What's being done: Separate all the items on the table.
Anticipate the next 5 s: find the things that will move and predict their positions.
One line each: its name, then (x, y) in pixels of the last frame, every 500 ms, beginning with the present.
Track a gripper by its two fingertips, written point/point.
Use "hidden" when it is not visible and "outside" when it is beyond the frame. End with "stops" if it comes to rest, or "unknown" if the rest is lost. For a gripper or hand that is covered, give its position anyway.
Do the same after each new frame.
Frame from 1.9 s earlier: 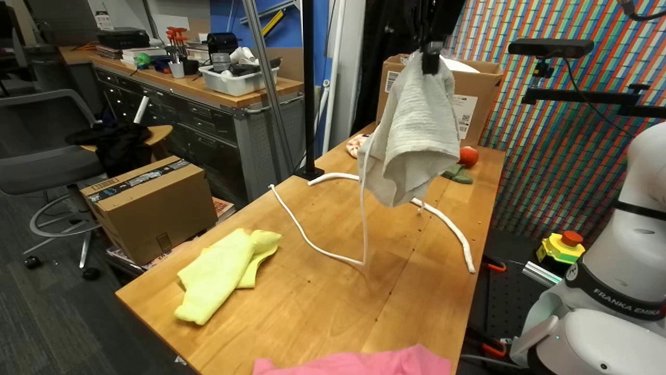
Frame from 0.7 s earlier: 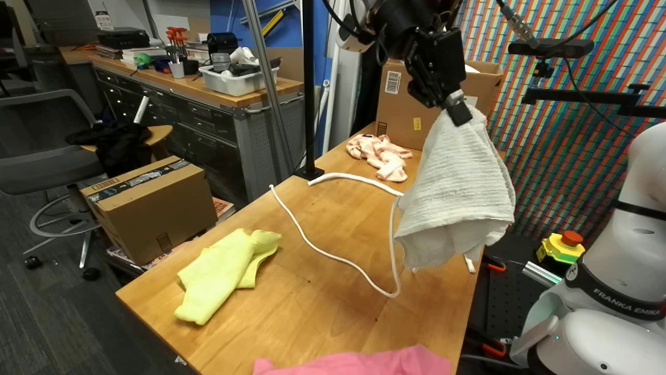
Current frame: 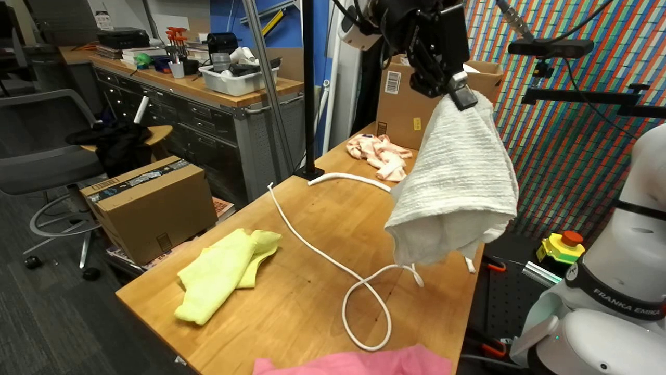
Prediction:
white towel: (456, 184) (380, 181) (363, 187) (351, 193) (350, 199) (352, 204) stops
gripper: (466, 112)/(468, 110) (400, 126)/(401, 125) (368, 142)/(368, 142) (359, 150)/(359, 151) (362, 156)/(361, 157) (363, 168)/(362, 169) (363, 177)/(362, 179) (366, 177)/(362, 183) (372, 170)/(358, 187) (376, 165)/(360, 186) (392, 177)/(381, 198)

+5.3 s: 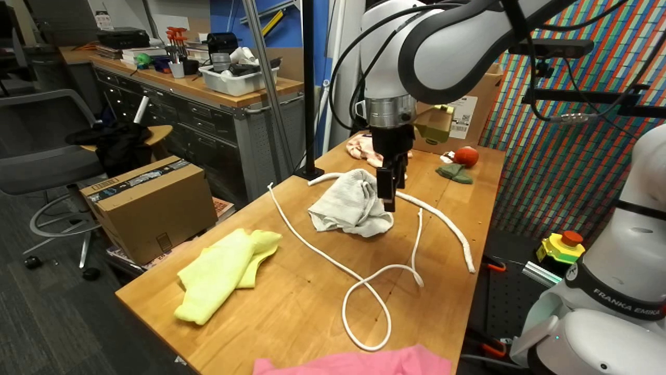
gripper: (399, 187)/(390, 208) (404, 206)/(399, 230) (407, 230)/(405, 254) (407, 247)/(410, 273) (406, 267)/(412, 297) (409, 287)/(419, 322) (415, 298)/(428, 336) (396, 297)/(407, 337) (385, 298)/(395, 338) (372, 290)/(381, 330) (371, 283)/(380, 322)

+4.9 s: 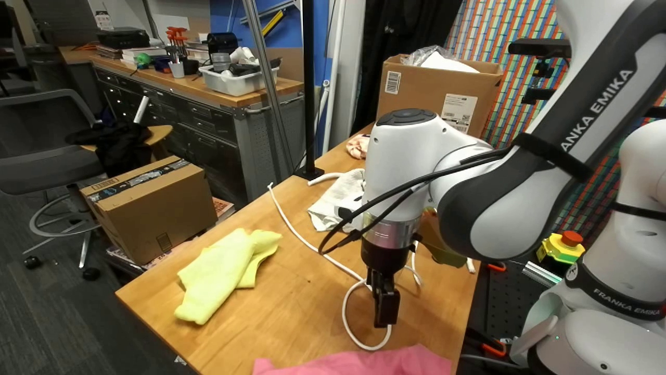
gripper: (371, 284)/(380, 323) (369, 273)/(376, 311) (371, 264)/(376, 300) (372, 265)/(375, 300) (371, 256)/(373, 290) (372, 249)/(372, 282) (373, 242)/(371, 274) (374, 248)/(373, 280) (372, 254)/(376, 289) (361, 190)/(365, 220) (377, 93)/(379, 107)

